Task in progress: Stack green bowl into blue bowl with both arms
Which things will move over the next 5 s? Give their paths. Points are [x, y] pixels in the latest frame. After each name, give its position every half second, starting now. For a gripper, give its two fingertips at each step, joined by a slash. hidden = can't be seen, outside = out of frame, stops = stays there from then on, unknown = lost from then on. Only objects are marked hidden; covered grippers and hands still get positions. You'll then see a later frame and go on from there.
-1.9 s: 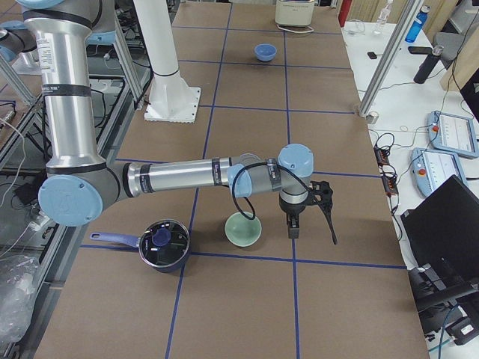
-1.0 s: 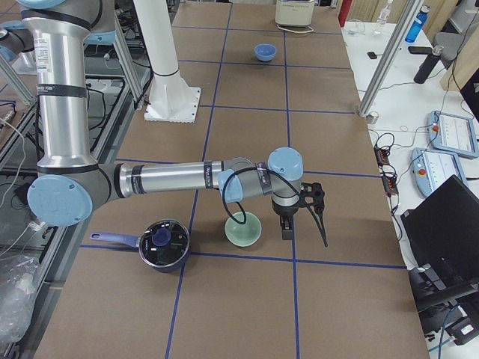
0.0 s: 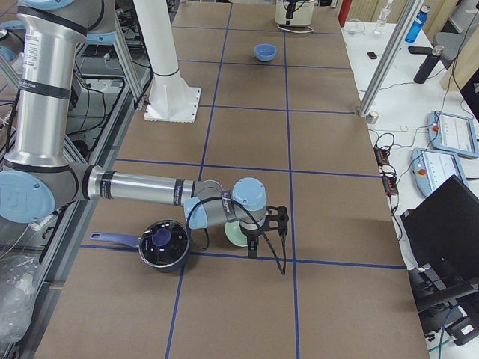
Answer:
robot's left gripper: [290, 18]/[286, 24] [288, 32]/[285, 38] [280, 40]/[277, 46] [274, 40]/[270, 46] [269, 45]/[266, 51] [268, 47]/[265, 52] [267, 48]/[266, 51] [266, 50]/[266, 50] [267, 49]/[266, 49] [270, 49]/[270, 50] [272, 50]/[272, 50]
robot's right gripper: [254, 227]/[254, 252] [249, 229]/[249, 253] [247, 229]/[247, 253] [246, 229]/[247, 253] [245, 231]/[245, 255] [243, 232]/[243, 256] [243, 232]/[243, 256] [242, 232]/[243, 256] [242, 232]/[243, 254] [245, 233]/[246, 254] [244, 241]/[245, 248]

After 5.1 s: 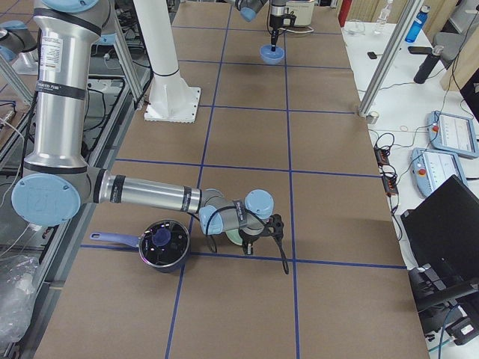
green bowl: [243, 228] [260, 205] [276, 182] [290, 162] [296, 148] [296, 137] [296, 126] [288, 116] [274, 105] [260, 95] [255, 92]
blue bowl: [272, 55] [268, 69] [265, 83] [261, 95] [258, 101] stops
robot's left gripper: [272, 50]/[272, 51] [271, 61]/[271, 61] [266, 78]/[266, 79] [260, 90]/[259, 91] [257, 96]/[257, 96] [256, 97]/[256, 97] [263, 78]/[261, 84] [278, 41]/[276, 45] [280, 14]/[276, 18] [276, 4]/[272, 9] [274, 2]/[270, 7]
robot's right gripper: [245, 242]/[245, 246] [260, 230]/[260, 231] [277, 198]/[277, 199] [291, 171]/[291, 172] [297, 160]/[297, 161] [298, 157]/[298, 158] [299, 144]/[299, 145] [280, 120]/[280, 121] [263, 104]/[263, 105] [253, 99]/[253, 99] [252, 100]/[252, 100]

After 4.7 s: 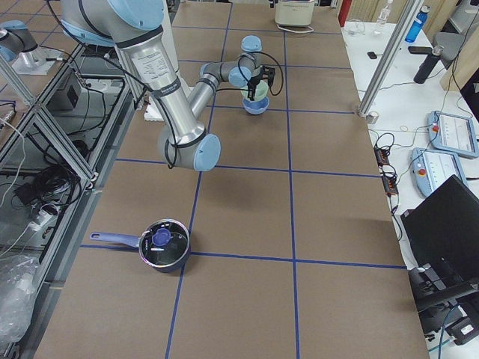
green bowl: [254, 91] [255, 93] [256, 96] [257, 97] [258, 97] [258, 98] [257, 100] [257, 101] [257, 101] hidden hidden
robot's right gripper: [252, 99]/[252, 100] [253, 100]/[253, 101] [255, 104]/[255, 104] [257, 105]/[257, 106] [257, 105]/[257, 106] [257, 106]/[257, 107] [256, 107]/[256, 107] [256, 100]/[255, 107] [271, 93]/[269, 108] [299, 113]/[301, 131] [308, 156]/[313, 176]

